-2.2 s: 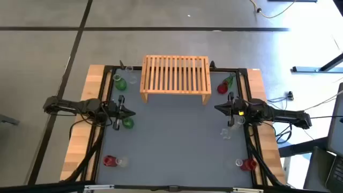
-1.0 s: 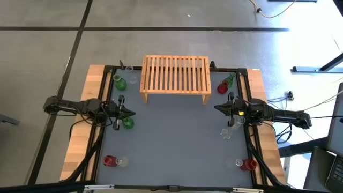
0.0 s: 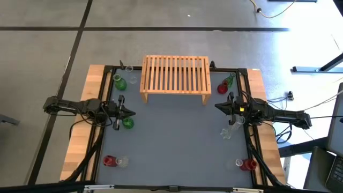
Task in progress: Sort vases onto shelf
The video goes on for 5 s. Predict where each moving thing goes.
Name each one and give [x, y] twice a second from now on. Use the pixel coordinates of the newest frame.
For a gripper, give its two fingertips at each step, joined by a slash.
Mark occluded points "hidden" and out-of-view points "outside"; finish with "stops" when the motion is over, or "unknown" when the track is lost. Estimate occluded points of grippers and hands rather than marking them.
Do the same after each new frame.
robot's left gripper: [135, 114]/[135, 114] [135, 114]/[135, 114] [135, 114]/[135, 114] [135, 114]/[135, 114] [135, 114]/[135, 114] [132, 109]/[132, 109] [128, 102]/[128, 102] [131, 100]/[131, 100] stops
robot's right gripper: [215, 106]/[215, 105] [215, 106]/[215, 106] [215, 106]/[215, 106] [215, 106]/[215, 106] [215, 106]/[215, 106] [215, 106]/[215, 106] [219, 101]/[219, 101] [220, 97]/[220, 97] [216, 97]/[216, 96] [212, 106]/[212, 106] [219, 123]/[219, 123]

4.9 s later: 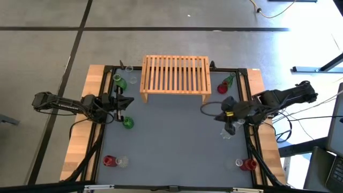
clear faceted glass vase: [227, 133] [227, 133] [227, 133] [227, 133] hidden hidden hidden hidden hidden hidden [215, 104]
robot's right gripper: [216, 120]/[216, 120] [224, 127]/[224, 127] [229, 130]/[232, 125] [230, 131]/[235, 125] [229, 132]/[234, 125] [231, 132]/[236, 125] [229, 134]/[233, 128] [228, 133]/[232, 126] [229, 133]/[231, 129] [224, 126]/[227, 122] [218, 110]/[221, 105]

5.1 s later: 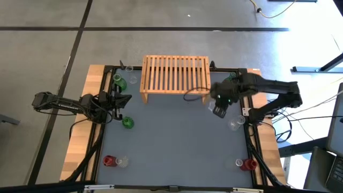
clear faceted glass vase: [215, 104] [207, 86] [204, 75] [204, 68] [204, 69] [205, 70] [205, 70] [206, 70] [205, 70] [204, 68] [203, 67]
robot's right gripper: [216, 104]/[219, 99] [208, 85]/[210, 81] [205, 72]/[208, 68] [206, 66]/[208, 63] [206, 68]/[209, 64] [203, 67]/[207, 62] [204, 67]/[207, 62] [205, 68]/[208, 64] [205, 67]/[208, 64] [203, 65]/[206, 62] [203, 65]/[205, 62]

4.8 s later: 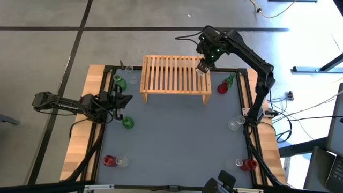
robot's right gripper: [203, 65]/[205, 62] [200, 66]/[203, 62] [200, 63]/[204, 58] [203, 61]/[206, 55] [207, 59]/[211, 53] [202, 61]/[207, 56] [203, 60]/[209, 53] [202, 64]/[207, 58] [203, 62]/[206, 59] [204, 60]/[207, 57] [203, 59]/[206, 56]

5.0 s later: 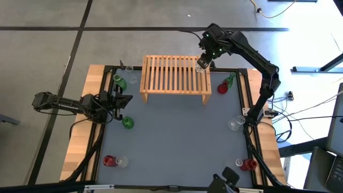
robot's right gripper: [203, 59]/[206, 56] [204, 59]/[207, 56] [202, 59]/[207, 54] [204, 54]/[209, 49] [209, 64]/[213, 57] [220, 75]/[224, 68] [228, 91]/[233, 85] [230, 104]/[234, 99] [229, 109]/[238, 100] [230, 111]/[240, 102] [234, 116]/[244, 107]

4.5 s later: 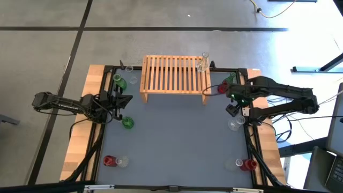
clear round glass vase: [236, 123] [236, 123] [236, 123] [236, 123] [236, 123] [233, 123] [223, 123] [205, 125] [192, 126] [189, 127] [189, 128]
robot's right gripper: [230, 111]/[240, 102] [234, 116]/[244, 107] [234, 118]/[244, 109] [236, 123]/[245, 113] [235, 123]/[242, 115] [237, 122]/[241, 117] [225, 123]/[228, 117] [207, 125]/[209, 117] [194, 129]/[194, 122] [192, 129]/[192, 121] [191, 131]/[192, 120]

